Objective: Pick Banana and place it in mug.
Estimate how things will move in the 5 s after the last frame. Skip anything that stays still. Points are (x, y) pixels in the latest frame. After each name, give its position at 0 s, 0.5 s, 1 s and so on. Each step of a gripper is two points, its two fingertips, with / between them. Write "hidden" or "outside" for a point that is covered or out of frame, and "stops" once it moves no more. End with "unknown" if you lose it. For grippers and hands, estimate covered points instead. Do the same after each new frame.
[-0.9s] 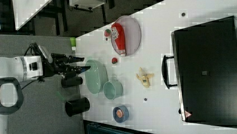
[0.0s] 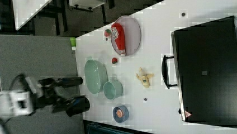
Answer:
peeled yellow toy banana: (144, 78) (144, 78) (144, 78) (144, 79) (143, 81) (142, 82) (140, 84) (120, 82) (101, 85) (87, 91) (92, 92)
black robot gripper: (85, 97)/(76, 100) (108, 91)/(100, 93) (131, 85)/(124, 87) (145, 81)/(140, 83) (148, 81)/(143, 82) (147, 80)/(143, 82) (145, 81)/(141, 82) (125, 77)/(120, 79) (107, 80)/(102, 81) (93, 88)/(88, 87) (96, 90)/(92, 89)

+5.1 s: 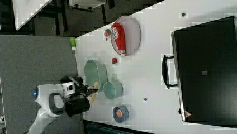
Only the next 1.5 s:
peeled yellow toy banana: (94, 92) (106, 93) (109, 91) (112, 90)
black robot gripper: (98, 90)/(94, 90) (109, 94)/(106, 89) (97, 90)/(92, 82) (83, 86)/(77, 76)

